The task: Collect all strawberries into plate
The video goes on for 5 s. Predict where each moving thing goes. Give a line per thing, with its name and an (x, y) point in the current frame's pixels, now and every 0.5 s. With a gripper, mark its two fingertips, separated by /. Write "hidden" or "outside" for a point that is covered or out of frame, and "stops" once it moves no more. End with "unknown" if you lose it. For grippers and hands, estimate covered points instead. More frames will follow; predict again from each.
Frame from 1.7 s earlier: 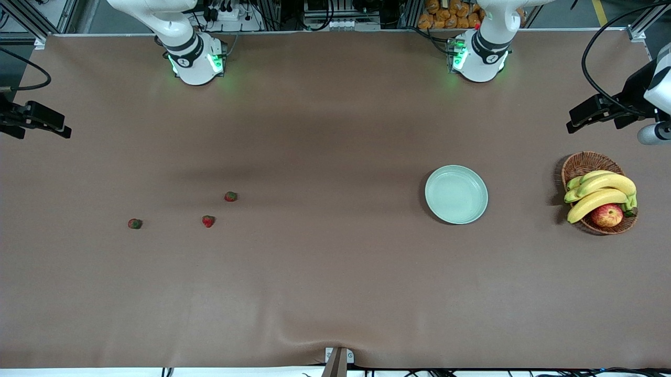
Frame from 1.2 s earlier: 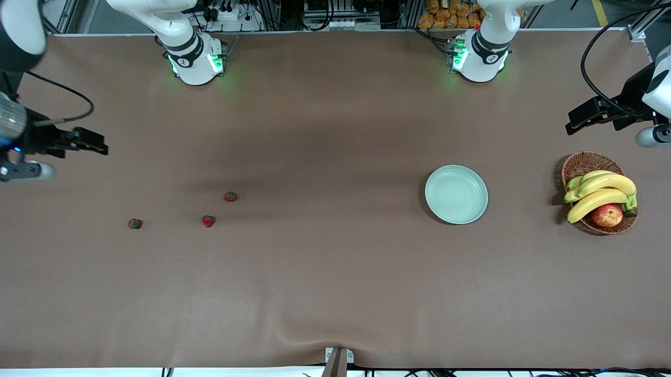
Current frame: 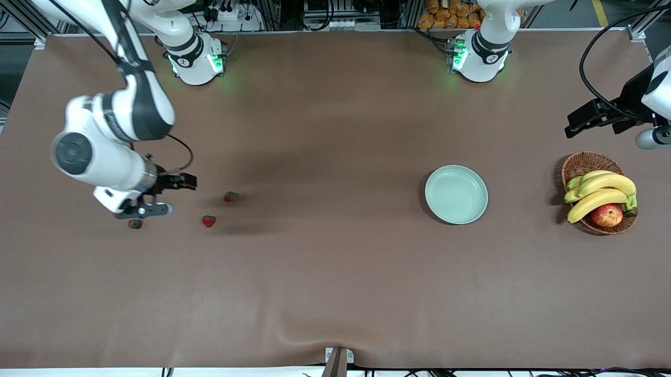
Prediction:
red strawberry: (231, 196) (231, 196) hidden hidden (231, 196) (231, 197) (232, 199) (244, 208) hidden hidden hidden
robot's left gripper: (568, 134)/(611, 130) (568, 135)/(612, 130) (570, 141)/(613, 137) (576, 141)/(620, 140) stops
robot's right gripper: (161, 190)/(192, 186) (183, 204)/(212, 201) (210, 199)/(237, 199) (212, 199)/(239, 200) (217, 196)/(240, 197) (226, 195)/(238, 196) (226, 197)/(236, 198) (235, 211)/(245, 211) (286, 210)/(296, 207) (334, 205)/(343, 201) (359, 197)/(367, 192)

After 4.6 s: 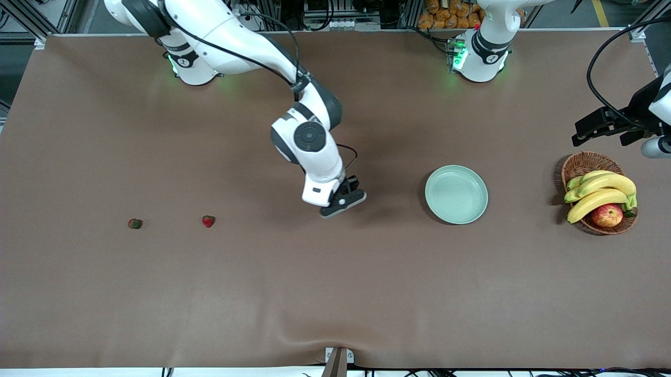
robot's right gripper: (336, 205)/(345, 201) (361, 196)/(369, 190) (369, 194)/(376, 188) (366, 197)/(378, 187) (359, 205)/(382, 188) (321, 217)/(348, 203) (240, 231)/(273, 224) (174, 237)/(206, 238) (157, 232)/(188, 236) (150, 233)/(179, 238) (167, 229)/(196, 233)

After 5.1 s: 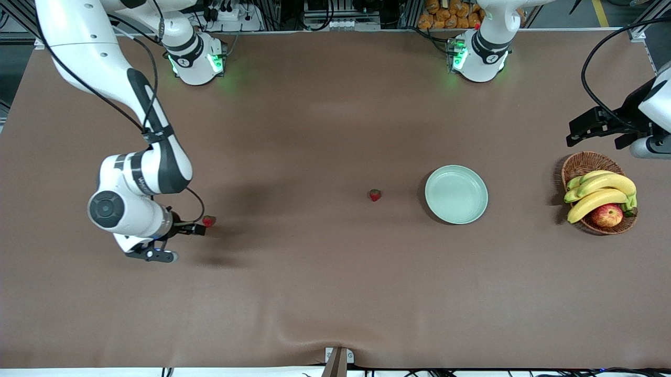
red strawberry: (209, 221) (209, 221) (209, 221) hidden hidden hidden hidden hidden (202, 228) (190, 233) (189, 232)
robot's left gripper: (569, 143)/(614, 145) (568, 143)/(613, 145) (562, 149)/(607, 152) (571, 149)/(616, 153) (566, 150)/(611, 155) (479, 191)/(516, 198) (398, 200)/(430, 202) (361, 203)/(390, 200) (362, 201)/(389, 198) (369, 197)/(385, 195) (384, 203)/(393, 201)
robot's right gripper: (171, 228)/(199, 232) (176, 221)/(204, 225) (183, 220)/(210, 223) (188, 218)/(215, 221) (189, 218)/(215, 221) (190, 219)/(217, 222) (195, 220)/(213, 222) (200, 221)/(210, 222) (198, 225)/(207, 226) (182, 232)/(191, 234) (185, 230)/(195, 231)

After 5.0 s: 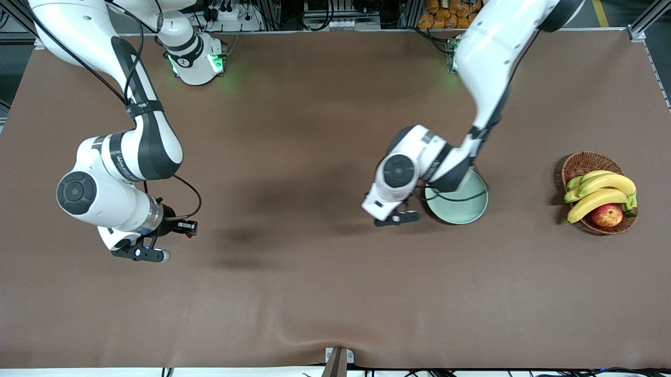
red strawberry: (189, 232) (226, 229) (305, 215) hidden hidden hidden hidden (360, 198) hidden hidden hidden
robot's left gripper: (383, 202)/(393, 201) (438, 201)/(448, 199) (447, 203)/(457, 201) (446, 207)/(466, 203) (444, 215)/(473, 209) (429, 218)/(455, 207) (392, 211)/(415, 196) (360, 206)/(384, 192) (349, 205)/(371, 190) (353, 204)/(369, 193) (358, 206)/(365, 201)
robot's right gripper: (185, 230)/(194, 231) (224, 227)/(233, 228) (300, 215)/(310, 214) (348, 199)/(357, 196) (352, 198)/(362, 195) (337, 212)/(363, 205) (243, 233)/(274, 235) (136, 236)/(167, 241) (92, 233)/(122, 238) (115, 226)/(140, 232) (122, 222)/(147, 227)

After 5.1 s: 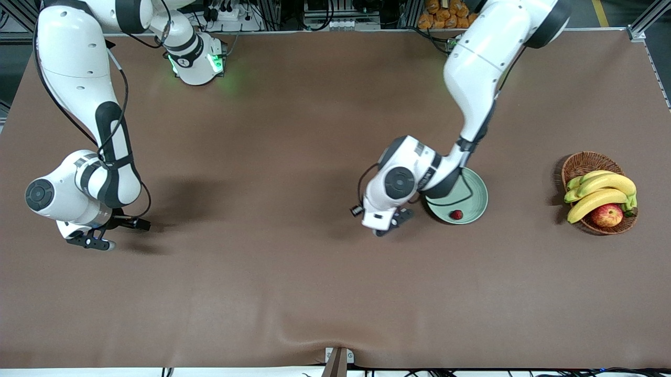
dark strawberry with green top: (135, 223) (135, 223) (135, 223) hidden hidden hidden hidden (347, 200) (345, 200) (345, 200) hidden
robot's left gripper: (361, 210)/(368, 205) (408, 219)/(417, 214) (442, 204)/(451, 202) (438, 205)/(459, 201) (430, 214)/(460, 208) (403, 215)/(432, 206) (397, 220)/(426, 210) (399, 223)/(425, 209) (375, 221)/(398, 204) (346, 216)/(366, 198) (339, 207)/(354, 190)
robot's right gripper: (122, 222)/(147, 227) (125, 223)/(144, 227) (131, 225)/(140, 227) (145, 239)/(155, 240) (223, 243)/(233, 242) (294, 223)/(304, 221) (343, 197)/(352, 193) (342, 202)/(365, 193) (299, 235)/(328, 228) (196, 274)/(227, 273) (122, 274)/(156, 277)

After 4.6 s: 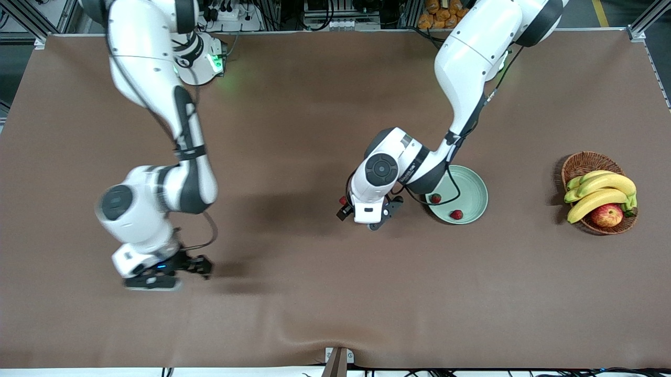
dark strawberry with green top: (345, 200) hidden hidden hidden hidden hidden hidden (438, 206) stops
robot's left gripper: (344, 215)/(363, 195) (339, 207)/(353, 190) (343, 205)/(355, 192) (344, 203)/(350, 197) (371, 216)/(378, 210) (421, 220)/(429, 215) (440, 210)/(449, 205) (437, 215)/(461, 202) (467, 223)/(499, 211) (506, 195)/(543, 183) (562, 162)/(605, 158)
robot's right gripper: (173, 276)/(204, 277) (107, 267)/(142, 270) (65, 211)/(104, 210) (37, 137)/(80, 134) (38, 111)/(83, 107) (27, 123)/(74, 119) (22, 123)/(69, 120) (16, 124)/(62, 122) stops

